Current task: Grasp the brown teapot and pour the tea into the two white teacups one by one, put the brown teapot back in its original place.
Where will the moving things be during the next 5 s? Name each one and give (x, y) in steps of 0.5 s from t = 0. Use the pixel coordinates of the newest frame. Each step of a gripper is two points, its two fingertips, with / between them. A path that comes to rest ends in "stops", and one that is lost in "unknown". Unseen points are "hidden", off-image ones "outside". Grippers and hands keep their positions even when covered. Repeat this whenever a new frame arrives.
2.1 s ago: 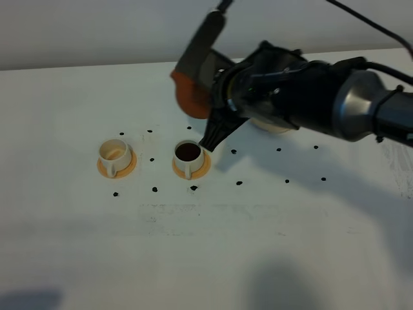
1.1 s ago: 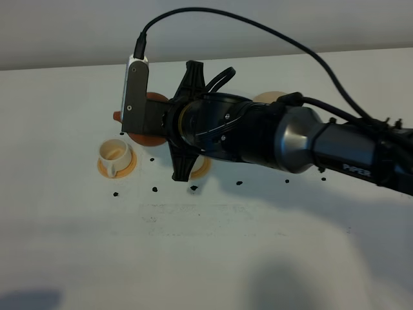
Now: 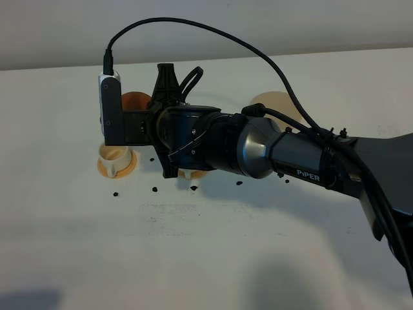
black robot gripper: (163, 120)/(163, 112) (163, 123)/(162, 116) (163, 121)/(160, 113) (163, 118)/(160, 111) (161, 115)/(158, 108) (160, 113)/(156, 106) (159, 112)/(154, 106) (158, 111)/(154, 105) (158, 109)/(154, 103) (161, 105)/(156, 99) (163, 102)/(158, 97)

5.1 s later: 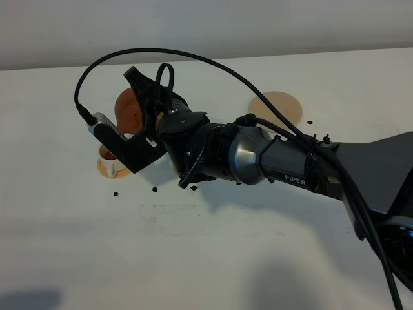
brown teapot: (139, 110) (141, 108) (141, 107) (139, 105) (136, 104) (134, 105) (133, 104) (133, 105) (133, 106) (132, 107) (133, 103)
black robot gripper: (163, 102)/(158, 96) (165, 99)/(159, 93) (164, 98)/(159, 92) (163, 95)/(157, 89) (160, 92)/(155, 87) (159, 92)/(153, 87) (158, 91)/(153, 86) (158, 92)/(153, 87) (158, 94)/(153, 89) (159, 96)/(154, 90) (159, 101)/(157, 94)

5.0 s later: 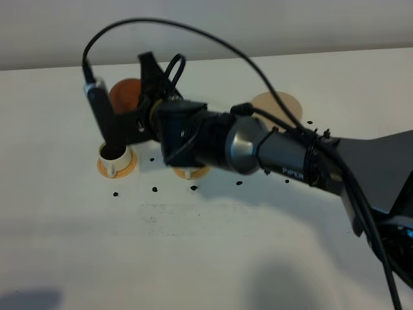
brown teapot: (133, 103) (139, 100) (142, 113) (149, 121) (154, 104) (186, 69) (247, 69) (270, 77) (275, 90) (272, 93) (277, 97)
black robot gripper: (159, 101)/(157, 94) (165, 105)/(166, 98) (167, 121)/(169, 113) (172, 129)/(174, 122) (176, 114)/(179, 108) (206, 83)/(211, 78) (264, 86)/(270, 83) (285, 95)/(292, 92) (289, 108)/(296, 105) (287, 111)/(293, 108) (291, 115)/(298, 111)

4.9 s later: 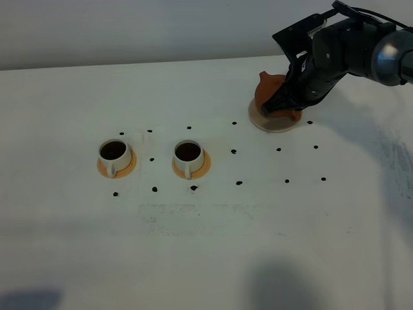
black robot gripper: (292, 114)/(298, 111) (290, 117)/(298, 113) (289, 119)/(298, 115) (287, 111)/(304, 103) (296, 91)/(314, 74) (333, 112)/(344, 88) outside outside outside outside outside

